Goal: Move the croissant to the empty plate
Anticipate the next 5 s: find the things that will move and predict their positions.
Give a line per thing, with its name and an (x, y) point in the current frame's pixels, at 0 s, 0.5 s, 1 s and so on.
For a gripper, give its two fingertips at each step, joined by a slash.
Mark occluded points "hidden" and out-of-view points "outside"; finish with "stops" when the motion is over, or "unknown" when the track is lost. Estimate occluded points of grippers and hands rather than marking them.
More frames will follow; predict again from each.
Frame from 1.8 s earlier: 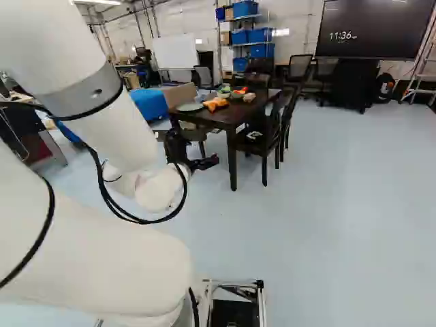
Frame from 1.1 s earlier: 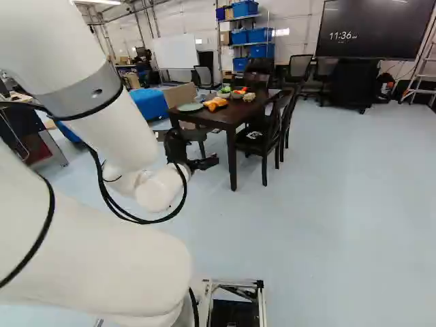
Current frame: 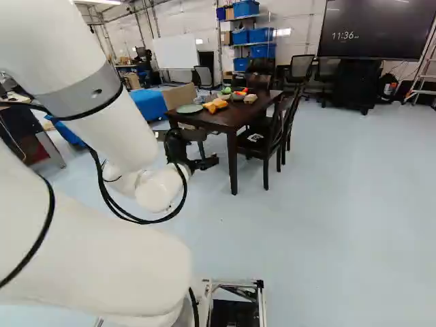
golden brown croissant: (212, 109) (211, 111) (211, 113) (211, 115) (210, 118) (209, 121) (209, 123) (208, 126) (207, 129) (206, 133) (205, 137)

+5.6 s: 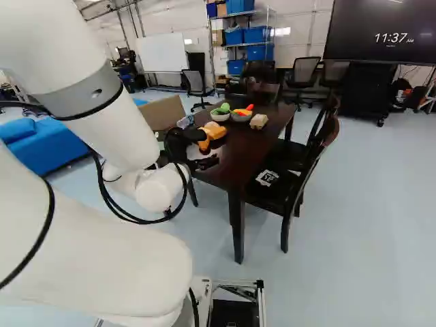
black two-finger gripper: (170, 161)/(218, 159) (170, 161)/(218, 159) (170, 161)/(218, 159) (170, 161)/(218, 159) (170, 161)/(218, 159) (171, 159)/(218, 157) (173, 152)/(218, 150) (175, 145)/(217, 142) (177, 139)/(217, 137) (179, 138)/(217, 135) (181, 139)/(217, 136)

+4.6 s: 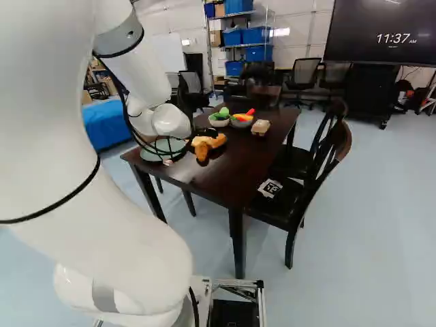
black two-finger gripper: (179, 138)/(217, 135) (182, 140)/(217, 136) (183, 146)/(215, 143) (184, 152)/(214, 148) (184, 151)/(214, 147) (185, 150)/(214, 147) (185, 150)/(214, 147) (185, 151)/(215, 147) (186, 150)/(215, 147) stops

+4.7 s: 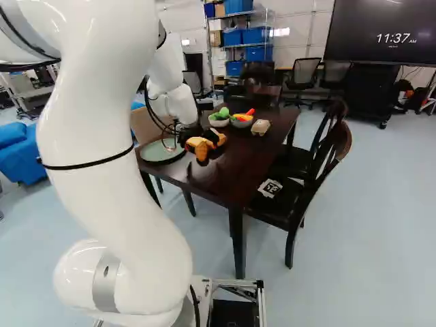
black two-finger gripper: (187, 150)/(216, 146) (190, 151)/(214, 148) (193, 151)/(210, 149) (194, 151)/(208, 149) (193, 151)/(210, 149) (193, 151)/(210, 149) (193, 151)/(209, 149) (194, 151)/(208, 149) (194, 151)/(208, 149) (194, 149)/(208, 147) (193, 144)/(208, 142)

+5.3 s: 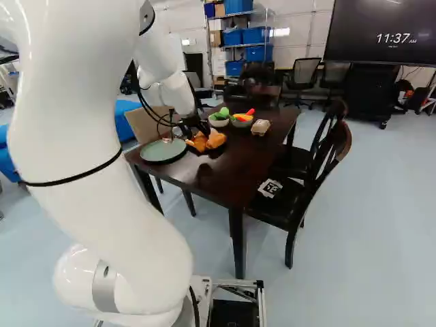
golden brown croissant: (200, 142) (199, 135) (191, 130) (183, 126) (174, 126) (165, 126) (162, 128) (164, 132) (165, 137) (167, 140) (168, 144)
black two-finger gripper: (193, 140)/(207, 138) (191, 133)/(206, 131) (183, 128)/(199, 125) (175, 125)/(191, 121) (165, 125)/(181, 121) (156, 125)/(173, 122) (154, 127)/(169, 124) (156, 132)/(171, 128) (156, 136)/(174, 133) (153, 138)/(177, 133) (150, 139)/(180, 134)

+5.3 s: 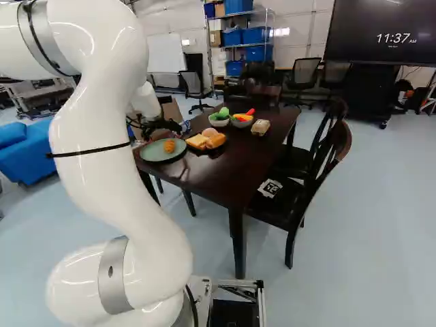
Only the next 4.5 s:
black two-finger gripper: (149, 140)/(182, 135) (149, 135)/(182, 130) (149, 130)/(183, 126) (150, 127)/(185, 122) (150, 128)/(188, 123) (154, 129)/(192, 125) (163, 131)/(201, 128) (175, 133)/(213, 131) (178, 134)/(217, 132) (179, 134)/(218, 132)

